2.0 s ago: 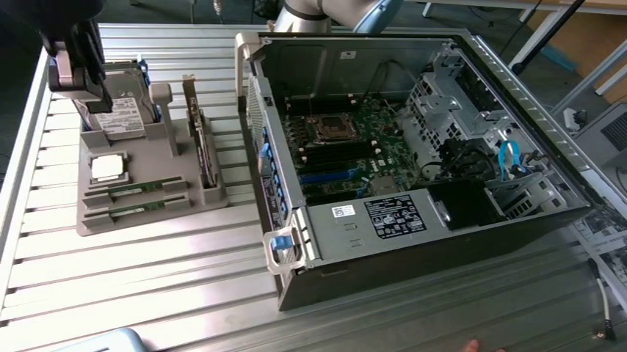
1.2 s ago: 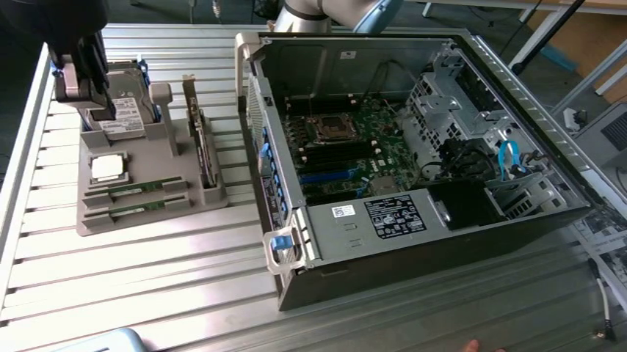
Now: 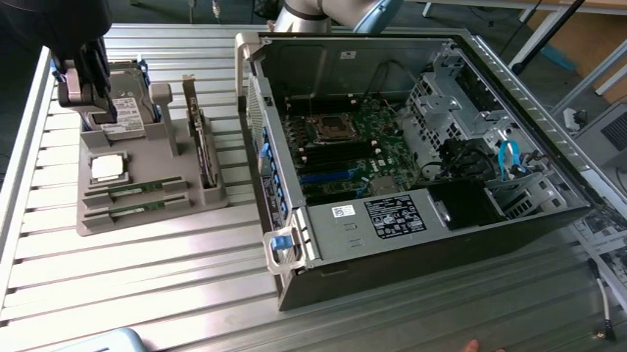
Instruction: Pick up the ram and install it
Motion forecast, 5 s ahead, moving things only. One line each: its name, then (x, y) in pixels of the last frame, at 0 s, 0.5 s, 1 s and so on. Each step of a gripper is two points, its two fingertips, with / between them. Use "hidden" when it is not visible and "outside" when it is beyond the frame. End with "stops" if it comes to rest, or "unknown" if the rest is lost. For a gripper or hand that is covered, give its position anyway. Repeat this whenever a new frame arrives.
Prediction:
robot gripper: (106, 123)/(106, 110) (107, 127)/(107, 114) (108, 130)/(108, 118) (109, 134)/(109, 121) (110, 138)/(110, 125) (111, 141)/(111, 128) (113, 145)/(113, 132) (114, 148)/(114, 135) (115, 151)/(115, 138) stops

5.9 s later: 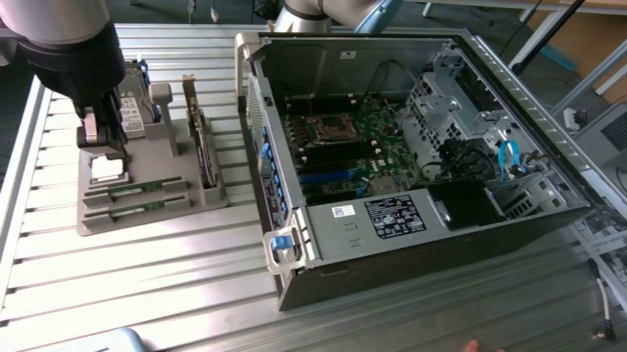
robot gripper: (117, 158)/(117, 146) (118, 160)/(118, 148) (119, 162)/(119, 150) (120, 165)/(120, 152) (122, 168)/(122, 155) (124, 171)/(123, 158) (125, 173)/(124, 161) (126, 176)/(125, 163) (128, 178)/(127, 165) (129, 181)/(128, 168) (130, 183)/(129, 170)

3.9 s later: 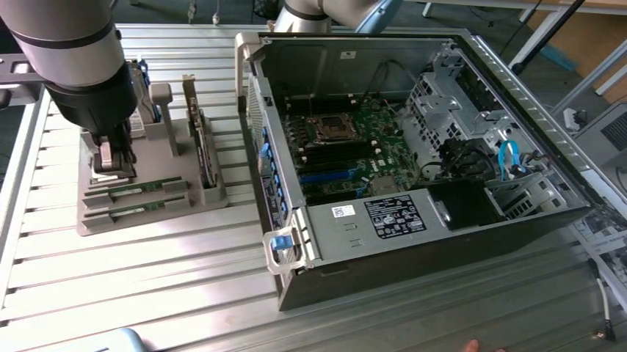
robot gripper: (127, 177)/(126, 164) (129, 180)/(128, 168) (130, 182)/(129, 170) (131, 183)/(130, 171) (131, 184)/(130, 171) (131, 186)/(130, 173) (131, 189)/(130, 176) (131, 192)/(130, 179) (131, 195)/(130, 183) (131, 199)/(130, 186) (130, 202)/(129, 190)

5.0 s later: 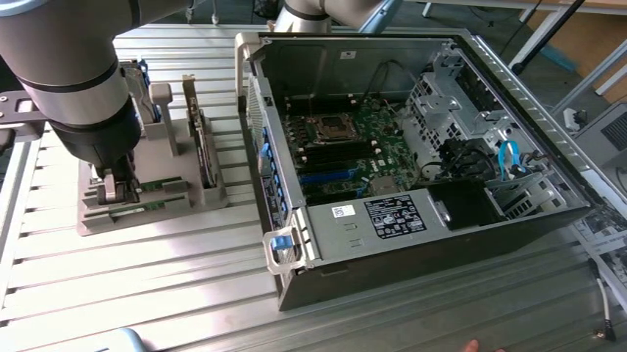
robot gripper: (130, 202)/(129, 190) (130, 203)/(129, 190) (131, 205)/(130, 192) (132, 205)/(131, 193) (132, 205)/(131, 193) (133, 205)/(132, 193) (135, 205)/(134, 192) (139, 204)/(138, 191) (143, 203)/(142, 191) stops

